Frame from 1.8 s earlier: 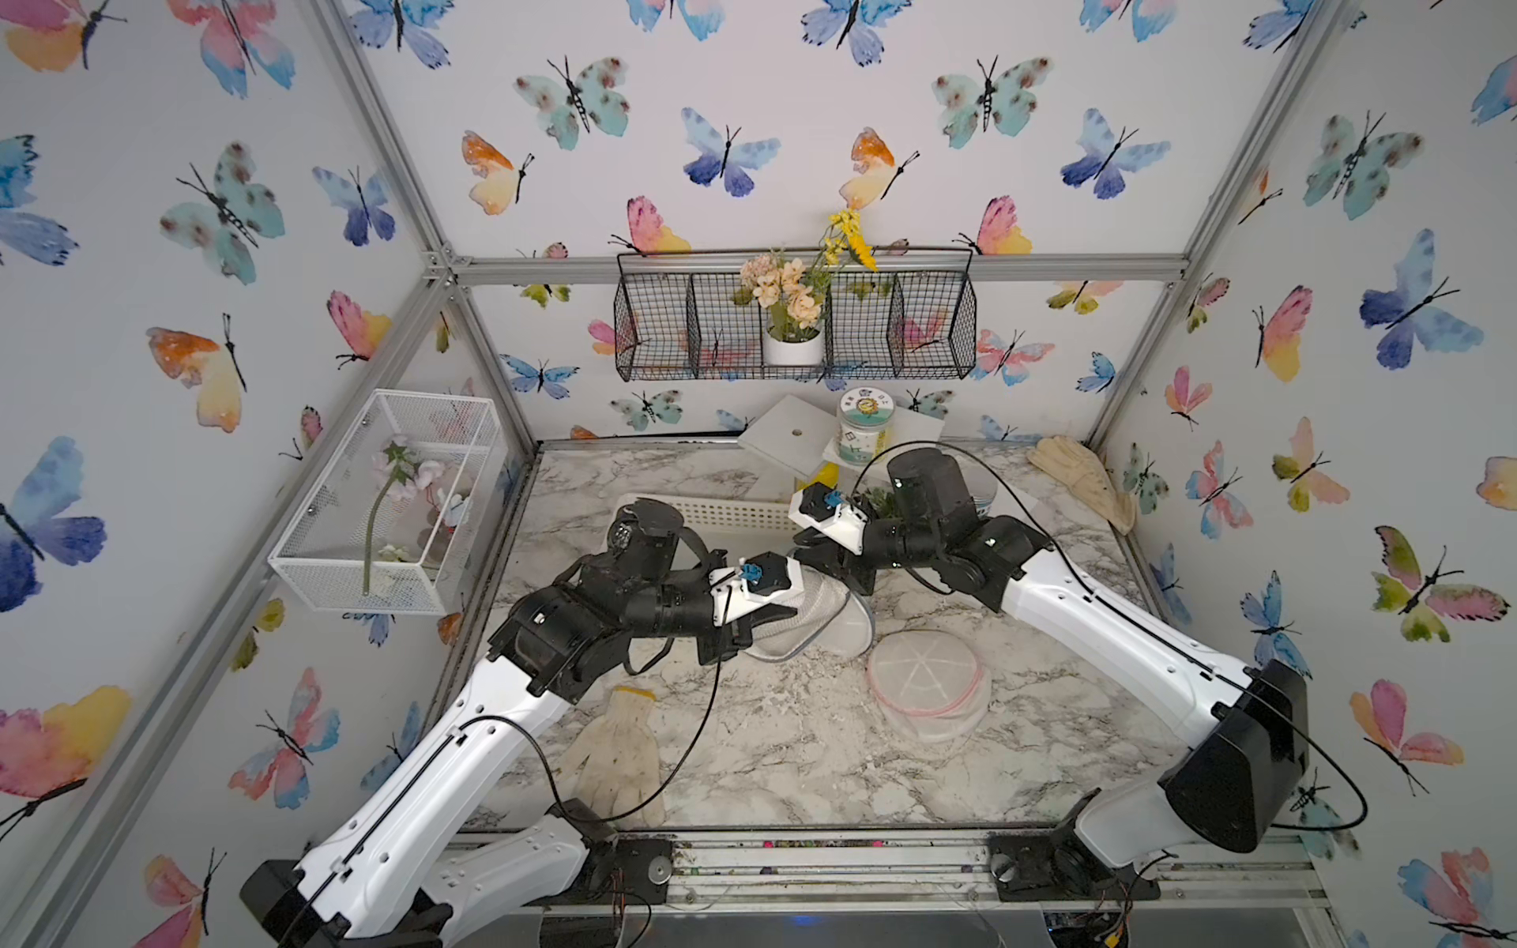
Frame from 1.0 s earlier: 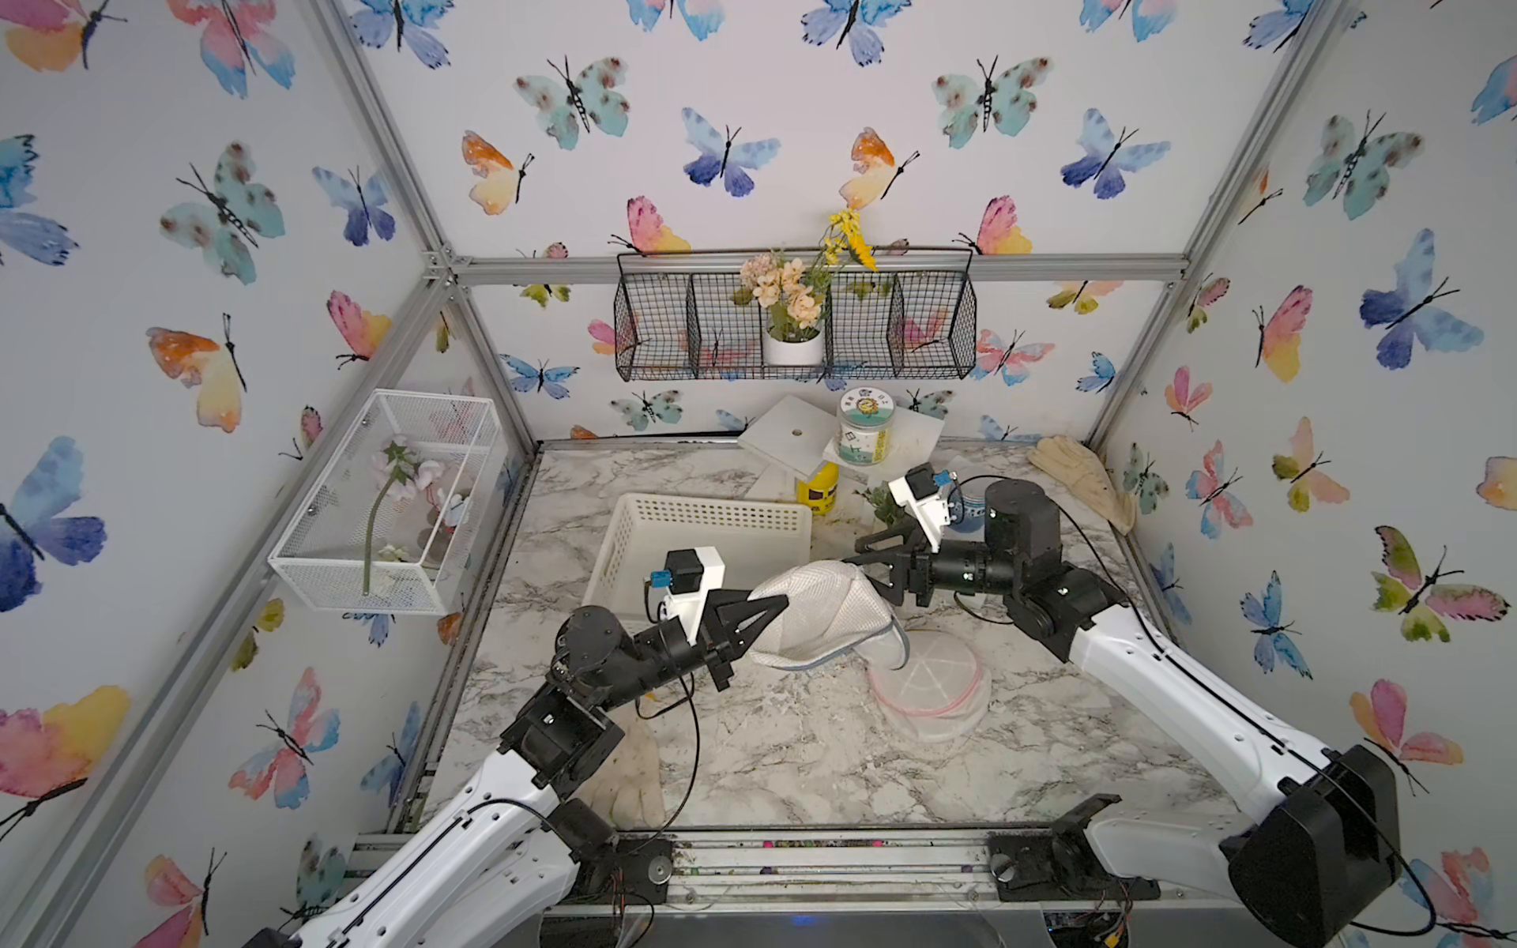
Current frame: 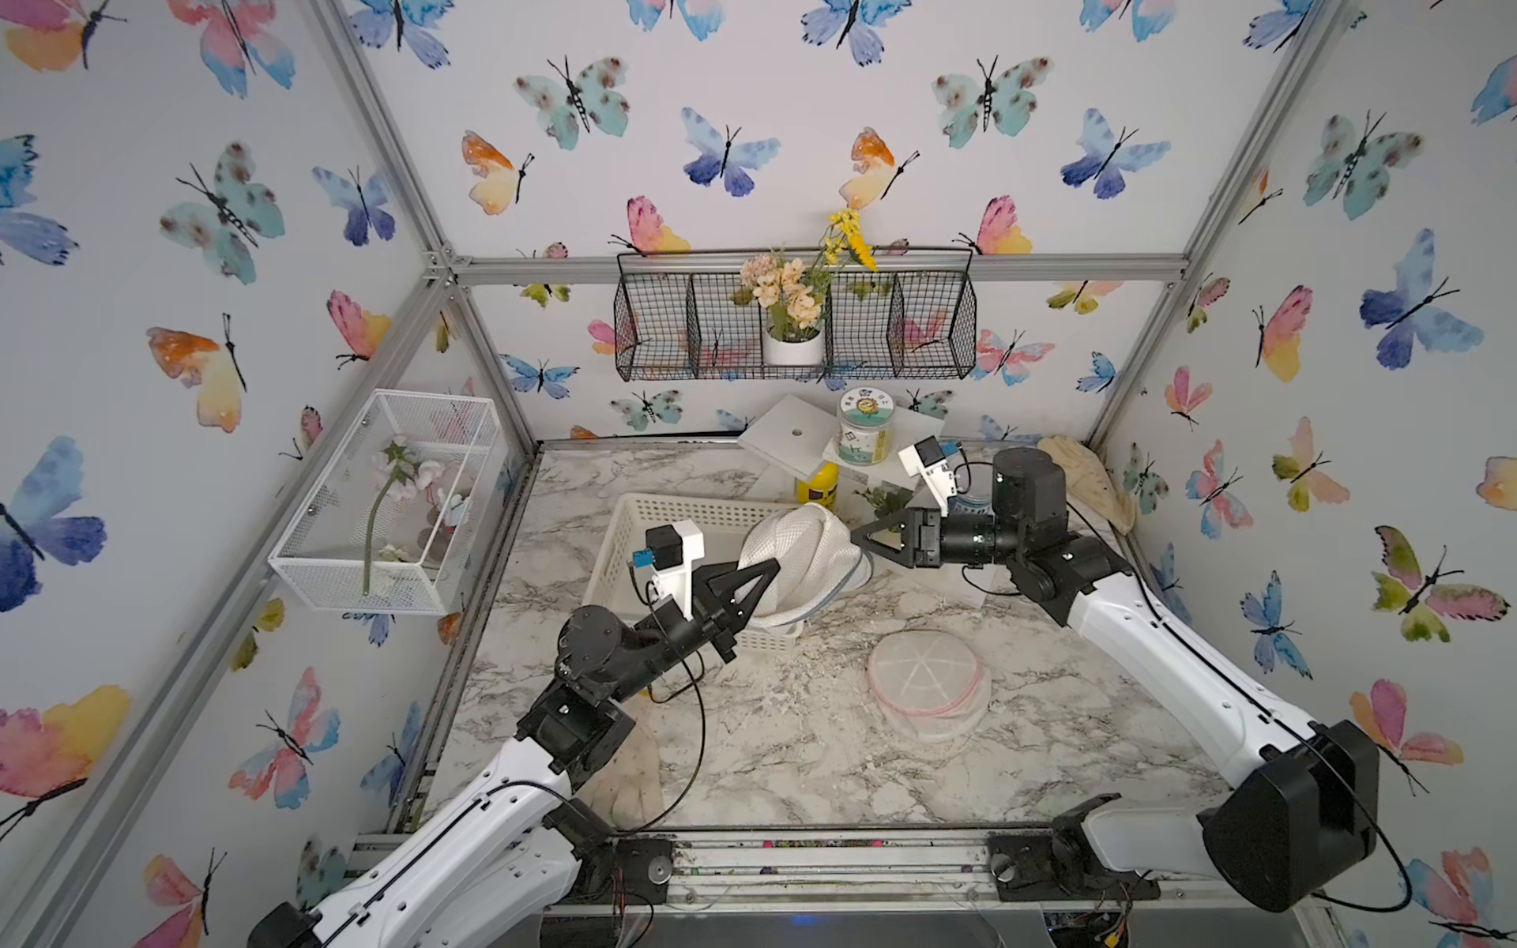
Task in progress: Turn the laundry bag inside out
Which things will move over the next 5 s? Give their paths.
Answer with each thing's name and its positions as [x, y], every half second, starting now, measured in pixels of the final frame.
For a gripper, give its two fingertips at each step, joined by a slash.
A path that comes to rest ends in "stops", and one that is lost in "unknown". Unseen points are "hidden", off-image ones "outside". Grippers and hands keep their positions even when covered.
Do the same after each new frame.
robot's left gripper: [774, 559]/[776, 561] [776, 555]/[777, 557] [778, 551]/[780, 553] [784, 547]/[786, 549] [789, 534]/[790, 536] [780, 546]/[782, 547] [794, 551]/[796, 553] [801, 558]/[802, 560] [808, 563]/[809, 565] stops
robot's right gripper: [852, 536]/[858, 536] [847, 531]/[848, 532] [846, 542]/[848, 545] [841, 543]/[841, 544] [846, 544]/[863, 543] [880, 587]/[892, 555] [834, 574]/[839, 538] [829, 562]/[837, 518] [836, 581]/[845, 533] [852, 592]/[862, 548] [834, 580]/[843, 537]

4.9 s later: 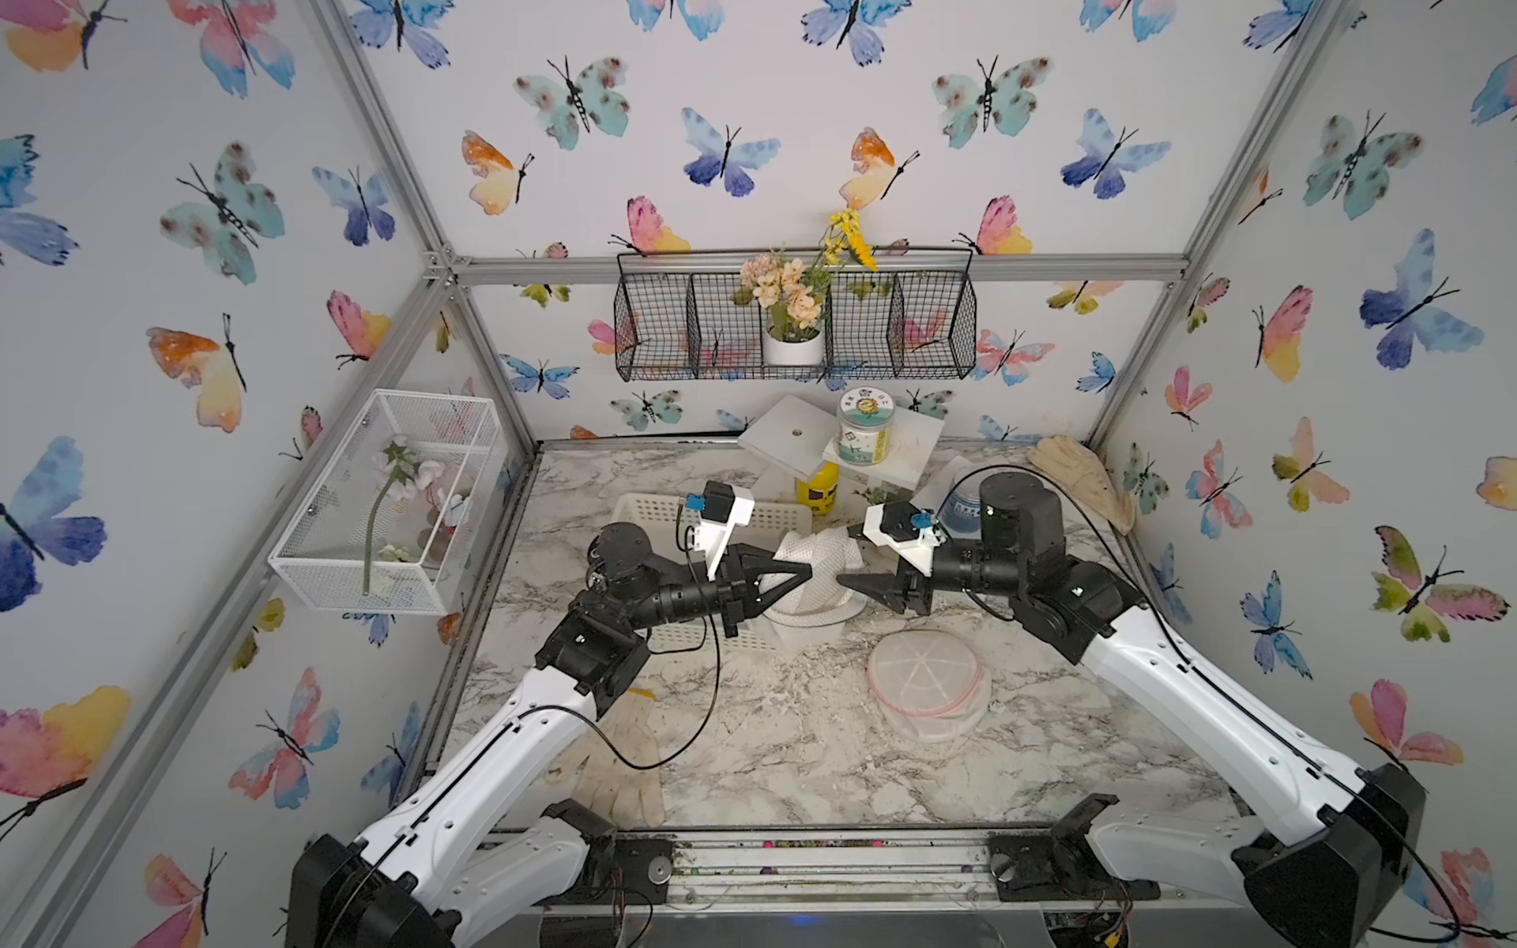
white mesh laundry bag with gray trim: [815, 578] [817, 585] [819, 592] [820, 596] [817, 600] [817, 601] [820, 603] [826, 602] [833, 567] [830, 539] [829, 540]
robot's left gripper: [810, 568]/[810, 570] [813, 571]/[813, 573] [813, 576]/[814, 579] [812, 565]/[816, 576] [760, 542]/[786, 573] [757, 564]/[774, 578] [772, 537]/[774, 538] [766, 552]/[767, 552] [713, 550]/[745, 558] [759, 555]/[786, 569] [781, 550]/[789, 550]
robot's right gripper: [836, 578]/[846, 535] [856, 581]/[868, 536] [834, 586]/[842, 545] [836, 592]/[836, 586] [834, 601]/[834, 598] [833, 600]/[834, 597] [837, 607]/[837, 604] [854, 596]/[854, 593] [853, 561]/[854, 559] stops

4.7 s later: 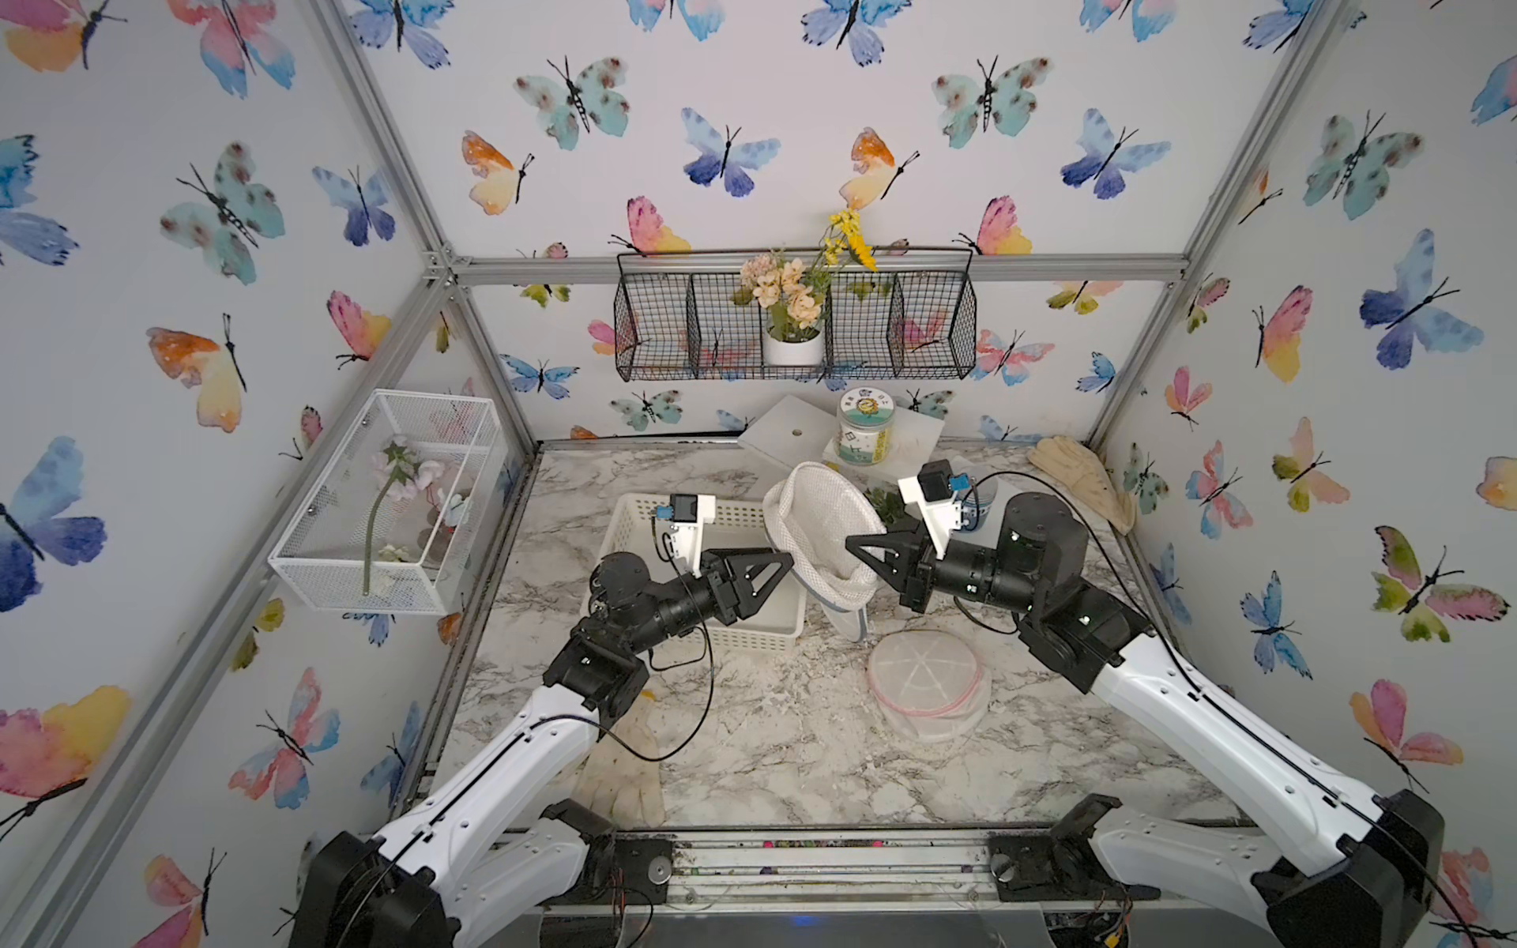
white mesh laundry bag with gray trim: [825, 538] [832, 542] [839, 545] [835, 532] [832, 519] [834, 488] [819, 525] [812, 547] [806, 557] [818, 597] [813, 569]
robot's left gripper: [774, 553]/[791, 558] [790, 547]/[790, 547] [774, 555]/[775, 555] [789, 559]/[790, 559] [776, 560]/[777, 560] [763, 563]/[780, 572] [712, 525]/[748, 542] [752, 531]/[782, 552] [745, 544]/[746, 545] [752, 565]/[757, 577] [730, 553]/[755, 589]
robot's right gripper: [846, 542]/[847, 540] [851, 555]/[852, 553] [872, 548]/[873, 547] [858, 507]/[859, 506] [875, 496]/[876, 496] [871, 454]/[871, 455] [852, 484]/[853, 483] [823, 540]/[824, 539] [832, 551]/[832, 549] [840, 605]/[839, 602] [837, 559]/[837, 557]

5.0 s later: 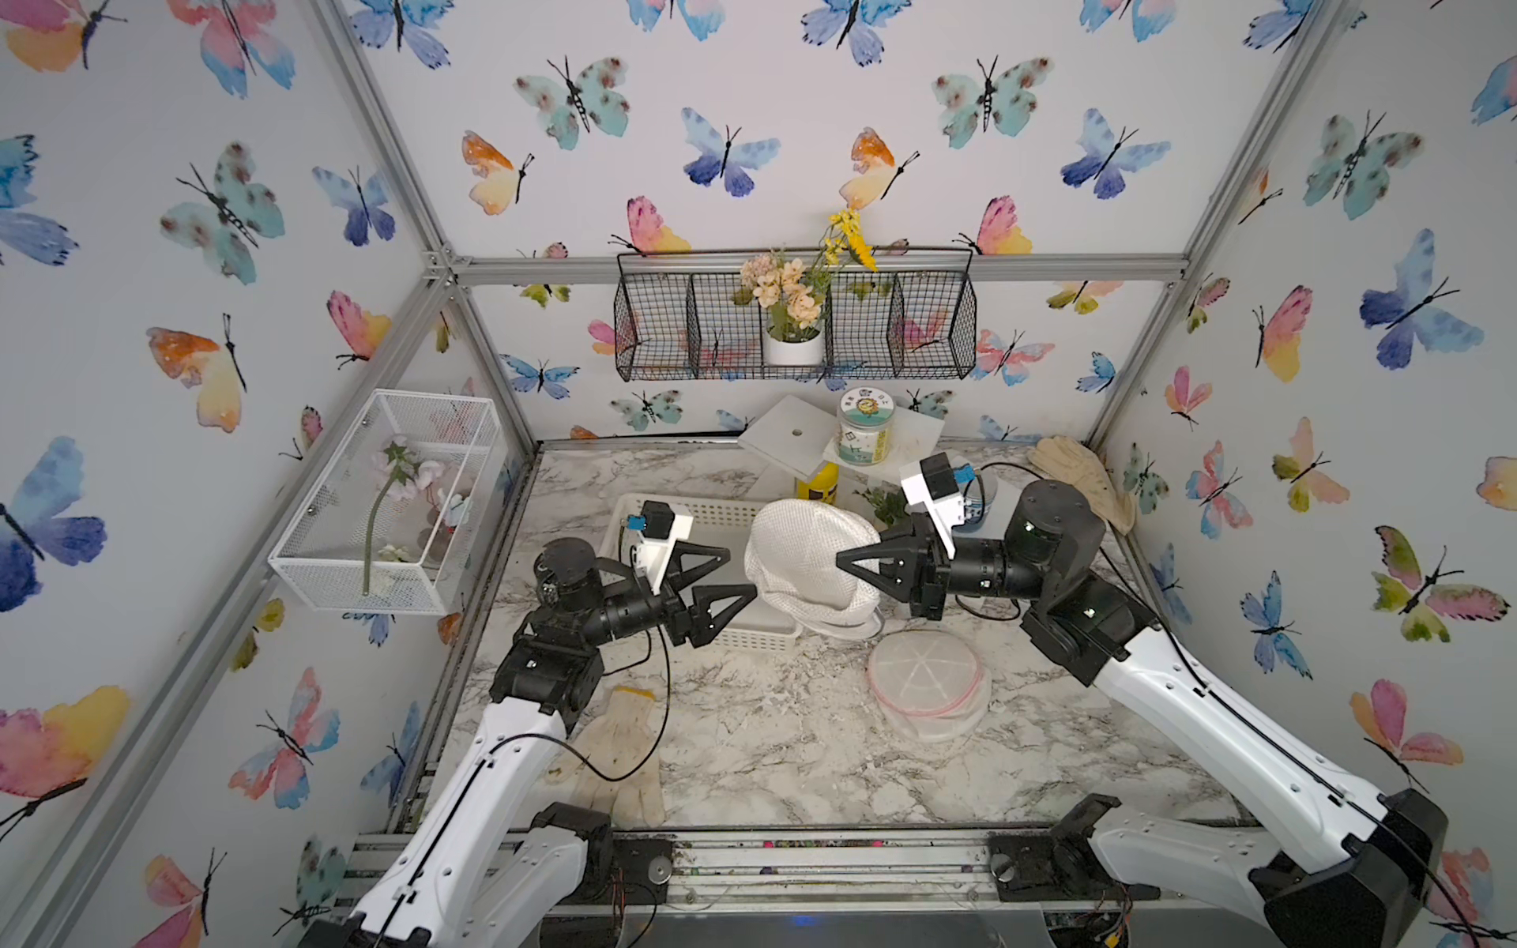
white mesh laundry bag with gray trim: [813, 569] [806, 578] [799, 588] [792, 597] [793, 552] [792, 522] [790, 505] [791, 491] [796, 507] [802, 543] [808, 578]
robot's left gripper: [730, 553]/[755, 589] [722, 517]/[752, 565] [767, 568]/[771, 604] [771, 580]/[771, 582] [754, 533]/[754, 533] [740, 497]/[739, 497] [734, 492]/[734, 491] [759, 478]/[758, 477] [737, 488]/[736, 488] [751, 529]/[750, 529] [774, 576]/[774, 577]
robot's right gripper: [837, 559]/[837, 557] [826, 591]/[826, 588] [817, 592]/[816, 590] [820, 566]/[831, 533] [856, 575]/[871, 566] [858, 559]/[859, 554] [861, 547]/[861, 547] [858, 564]/[859, 565] [862, 597]/[884, 571] [873, 589]/[898, 545] [849, 579]/[855, 557]

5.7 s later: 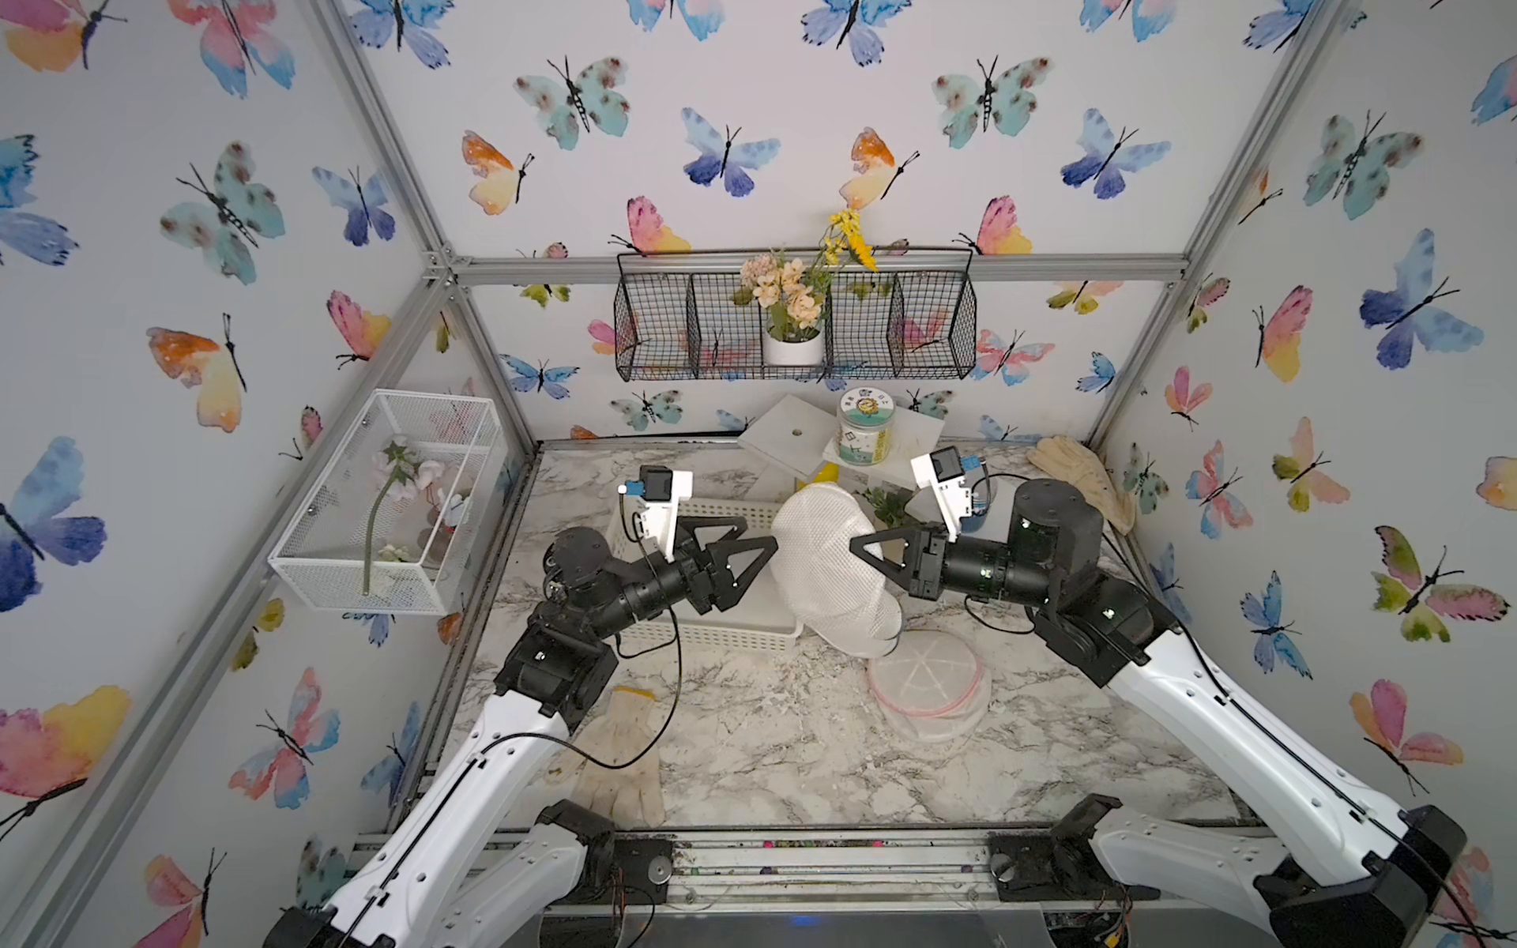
white mesh laundry bag with gray trim: [834, 569] [845, 531] [855, 534] [854, 537] [834, 535] [831, 540] [840, 544] [873, 550] [847, 566] [839, 588] [835, 592]
robot's left gripper: [748, 523]/[776, 543] [823, 549]/[869, 604] [822, 514]/[850, 537] [830, 515]/[833, 517] [764, 485]/[766, 486] [778, 501]/[780, 501] [773, 511]/[780, 515] [703, 515]/[748, 528] [790, 533]/[822, 586] [813, 574]/[824, 607] [812, 584]/[823, 622]
robot's right gripper: [852, 544]/[852, 543] [861, 488]/[862, 489] [866, 478]/[866, 480] [866, 460]/[882, 475] [888, 552]/[907, 538] [851, 548]/[871, 543] [861, 528]/[862, 527] [851, 528]/[852, 528] [824, 539]/[824, 539] stops

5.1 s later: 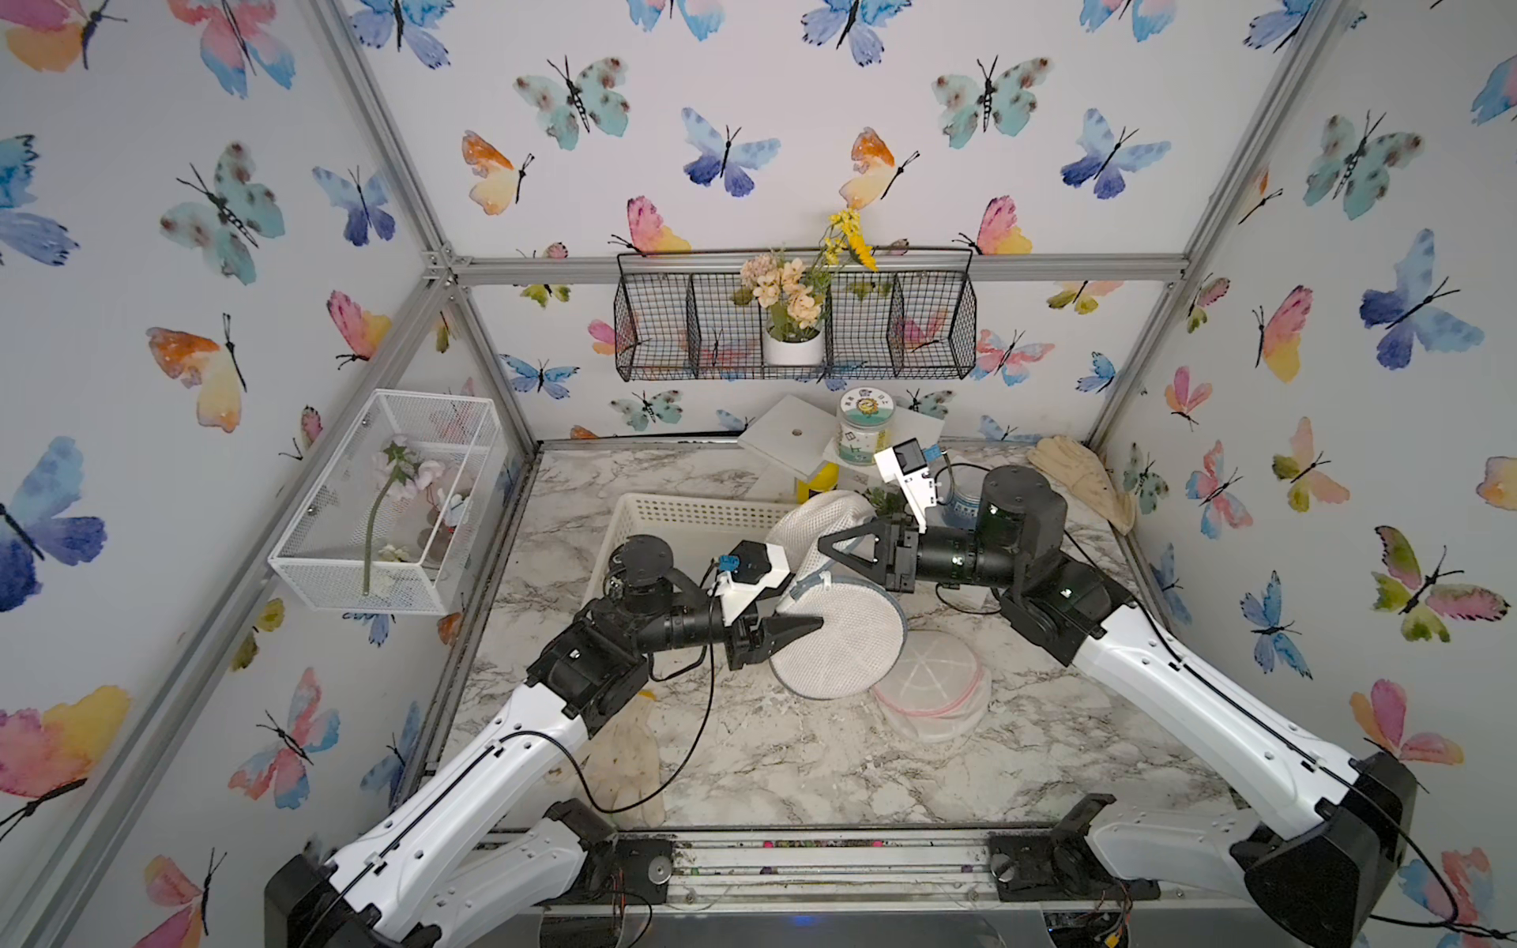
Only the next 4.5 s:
robot's left gripper: [812, 584]/[823, 623] [815, 583]/[822, 604] [817, 577]/[819, 580] [815, 556]/[817, 558] [815, 561]/[817, 563] [815, 557]/[817, 559] [815, 556]/[817, 558] [816, 557]/[818, 559] [800, 564]/[802, 566] [766, 569]/[801, 602]
robot's right gripper: [819, 544]/[819, 543] [822, 554]/[822, 553] [848, 546]/[872, 536] [831, 561]/[841, 560] [826, 548]/[832, 548] [823, 549]/[828, 549] [823, 544]/[826, 544] [830, 538]/[830, 538] [875, 547]/[875, 547] [866, 544]/[866, 544]

